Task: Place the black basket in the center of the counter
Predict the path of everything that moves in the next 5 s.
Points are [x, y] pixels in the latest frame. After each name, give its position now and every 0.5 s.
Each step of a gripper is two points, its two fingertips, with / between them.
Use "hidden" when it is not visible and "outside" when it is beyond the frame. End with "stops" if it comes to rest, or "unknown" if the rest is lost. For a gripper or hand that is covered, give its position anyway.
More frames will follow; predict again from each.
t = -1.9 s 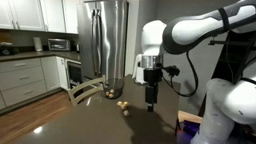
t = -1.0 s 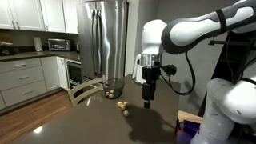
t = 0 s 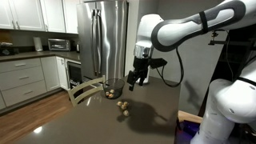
gripper: [141, 86]/[132, 90] [134, 79]/[123, 81] [132, 76]/[120, 77] [133, 76]/[121, 76] [133, 79]/[122, 79] [132, 83]/[122, 83] [131, 85]/[120, 85] [129, 88]/[122, 88] [126, 88]/[124, 88] [123, 85]/[123, 85] [122, 84]/[122, 84]

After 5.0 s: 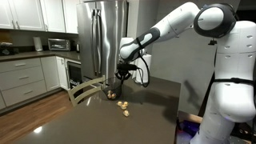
black wire basket: [112, 88] [108, 87] [105, 93] [98, 102] [94, 114] [96, 126] [100, 131] stops
gripper: [122, 84]/[122, 84] [120, 82]/[119, 82] [117, 85]/[116, 85] [111, 93]/[110, 93] [108, 103]/[107, 103] [109, 113]/[108, 113] [112, 115]/[108, 118] [114, 112]/[106, 117] [113, 107]/[104, 112] [114, 98]/[106, 104] [118, 92]/[110, 98]

